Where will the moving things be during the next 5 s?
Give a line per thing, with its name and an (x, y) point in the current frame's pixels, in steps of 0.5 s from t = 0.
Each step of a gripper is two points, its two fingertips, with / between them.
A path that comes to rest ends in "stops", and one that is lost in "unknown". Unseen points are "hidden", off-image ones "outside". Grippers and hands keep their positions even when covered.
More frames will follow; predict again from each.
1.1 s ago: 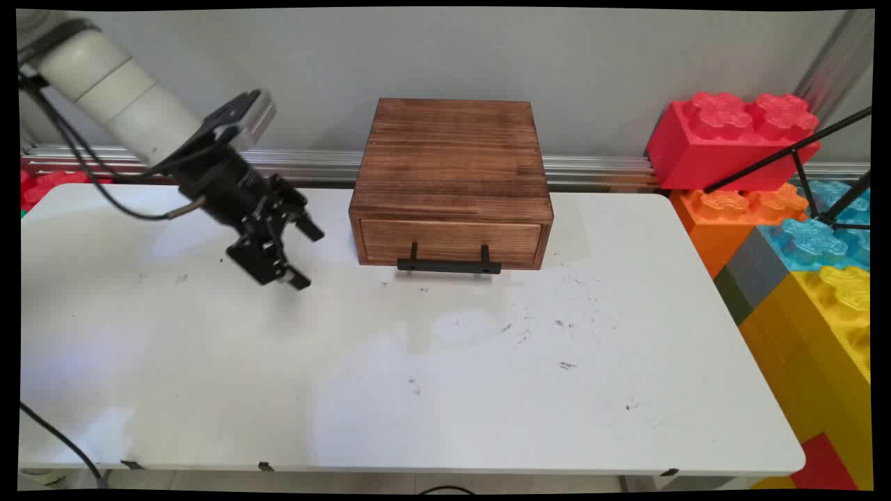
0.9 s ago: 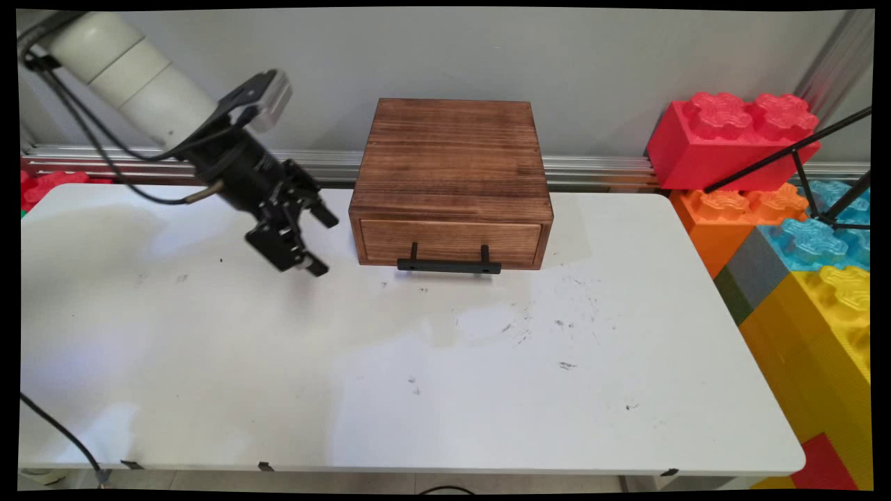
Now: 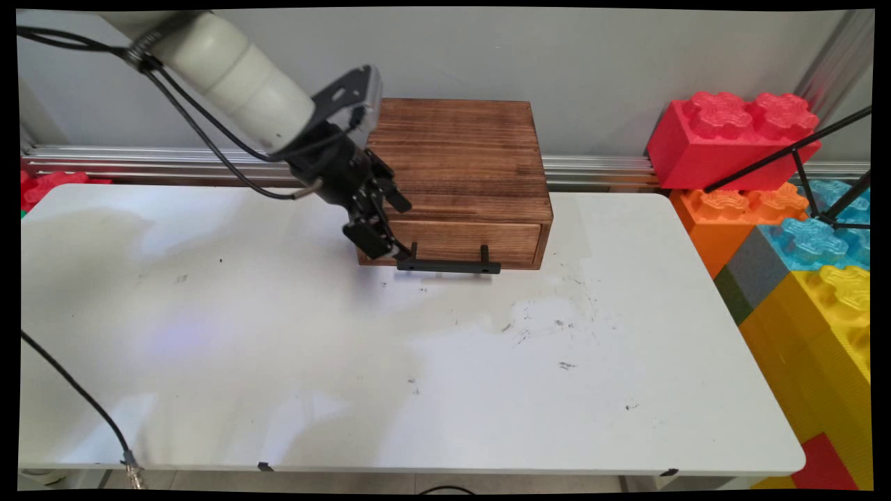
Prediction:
wooden drawer with black handle: (451, 192) (451, 192) (451, 192) (451, 192) (451, 192) (451, 192) (451, 192) (451, 197) (451, 210) (451, 228) (451, 248)
blue snack packet: hidden hidden hidden hidden hidden hidden hidden hidden (455, 221) (455, 238) (455, 257)
black robot gripper: (408, 207)/(405, 255) (424, 221)/(424, 268) (436, 235)/(439, 283) (444, 243)/(447, 290) (451, 251)/(455, 297) (452, 255)/(456, 301) (452, 260)/(456, 306) (449, 269)/(454, 317) (445, 286)/(450, 335) (443, 309)/(447, 363) (446, 333)/(448, 391)

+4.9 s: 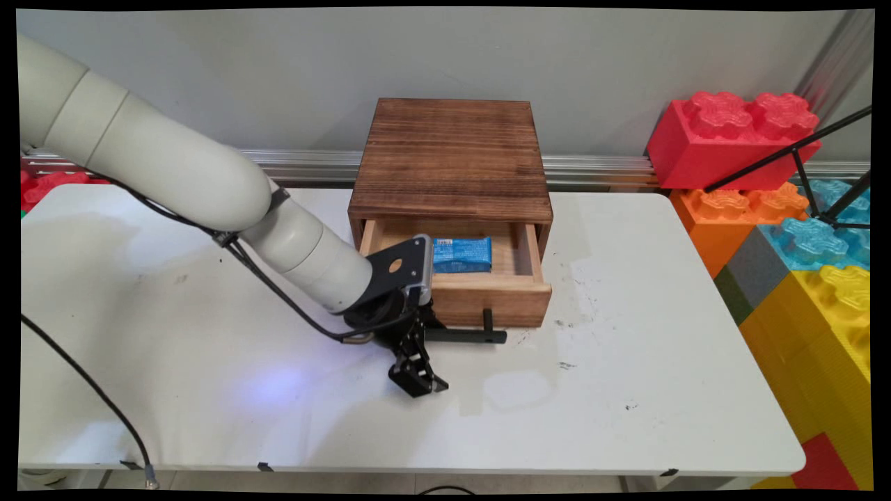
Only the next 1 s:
wooden drawer with black handle: (451, 245) (451, 265) (451, 281)
blue snack packet: (455, 255) (455, 272) (455, 288)
black robot gripper: (445, 330)/(448, 387) (447, 355)/(447, 417) (446, 375)/(445, 441)

